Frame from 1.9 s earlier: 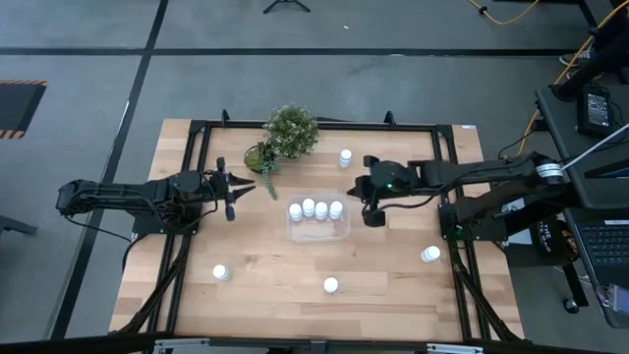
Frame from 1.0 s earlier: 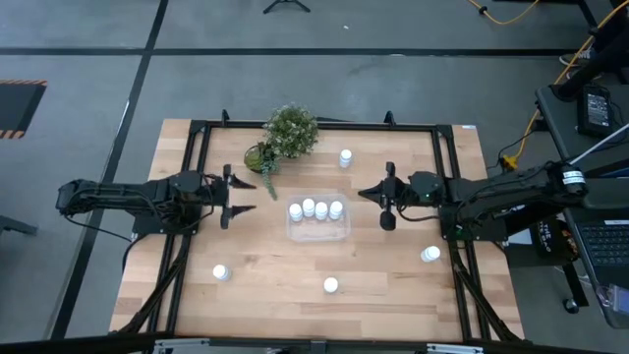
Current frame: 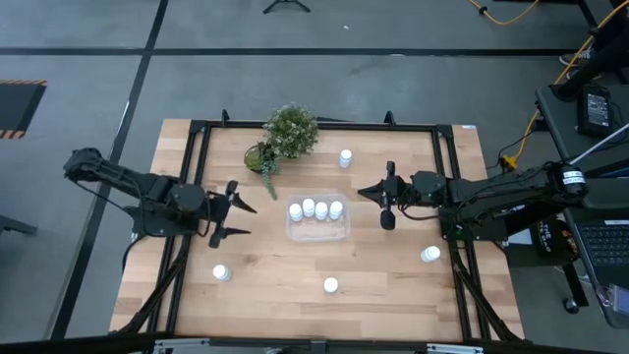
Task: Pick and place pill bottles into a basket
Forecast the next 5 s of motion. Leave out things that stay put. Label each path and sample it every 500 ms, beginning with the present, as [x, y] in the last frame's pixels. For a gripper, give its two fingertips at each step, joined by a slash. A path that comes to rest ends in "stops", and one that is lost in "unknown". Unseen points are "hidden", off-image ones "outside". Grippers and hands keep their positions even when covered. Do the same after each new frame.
white pill bottle: [222, 272] [222, 272] [222, 272] [222, 272] [222, 272] [222, 272] hidden hidden hidden hidden [242, 257]
robot's left gripper: [257, 213]/[252, 232] [247, 232]/[240, 250] [241, 254]/[237, 272] [220, 260]/[221, 277] [218, 265]/[221, 282] [220, 263]/[223, 280] [220, 265]/[222, 281] [222, 265]/[224, 278] [221, 267]/[223, 277] [225, 264]/[225, 274] [240, 249]/[240, 260]
robot's right gripper: [358, 193]/[358, 192] [358, 193]/[358, 192] [358, 193]/[358, 192] [358, 196]/[358, 195] [359, 202]/[359, 201] stops

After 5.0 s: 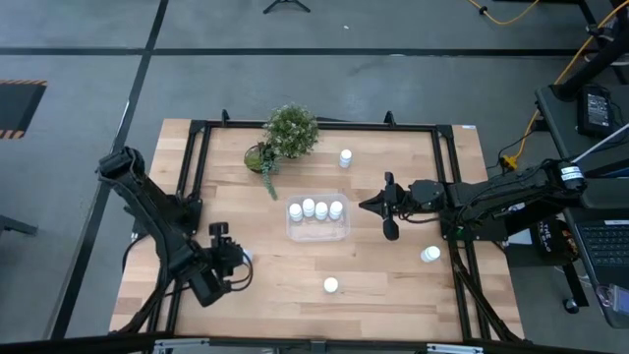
white pill bottle: [242, 257] [254, 238] [270, 217] [282, 212] [293, 215] [300, 218] hidden hidden hidden [316, 226] [319, 228]
robot's left gripper: [240, 249]/[240, 260] [250, 230]/[250, 240] [270, 212]/[270, 223] [283, 203]/[282, 213] [289, 207]/[286, 217] [298, 214]/[294, 223] [300, 218]/[295, 227] stops

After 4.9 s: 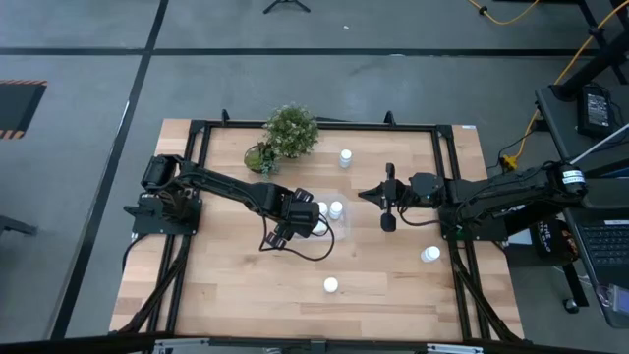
robot's left gripper: [302, 218]/[295, 230] [304, 218]/[298, 230] [315, 216]/[310, 229] [322, 220]/[316, 234] [327, 222]/[320, 234] [331, 220]/[325, 233] [331, 222]/[325, 235] [328, 222]/[322, 234] [326, 227]/[320, 239] stops

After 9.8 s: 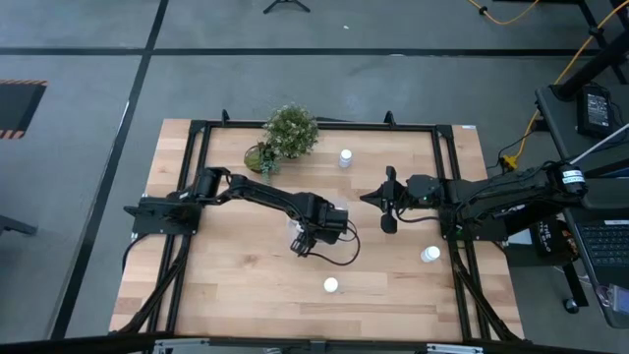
white pill bottle: hidden hidden hidden hidden [323, 217] [320, 218] [315, 220] [312, 220] [310, 220] [312, 221] [315, 222]
robot's left gripper: [319, 228]/[313, 239] [318, 229]/[313, 237] [318, 228]/[313, 236] [319, 231]/[314, 239] [322, 218]/[317, 228] [322, 214]/[318, 225] [319, 211]/[319, 222] [317, 214]/[321, 224] [310, 214]/[316, 223] [311, 214]/[317, 222] [317, 217]/[322, 225]

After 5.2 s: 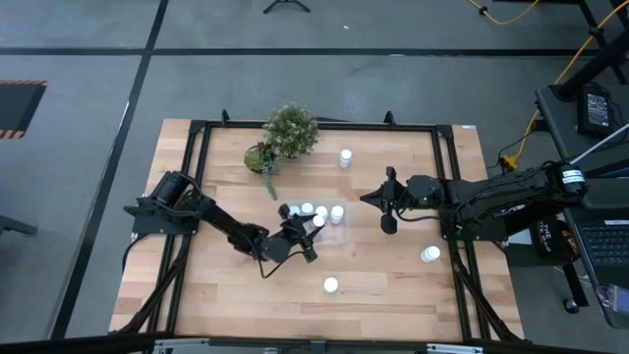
white pill bottle: [317, 222] [322, 227] [328, 228] [336, 230] stops
robot's left gripper: [318, 216]/[324, 224] [323, 220]/[327, 229] [330, 222]/[333, 232] [338, 224]/[341, 234] [341, 225]/[344, 235] stops

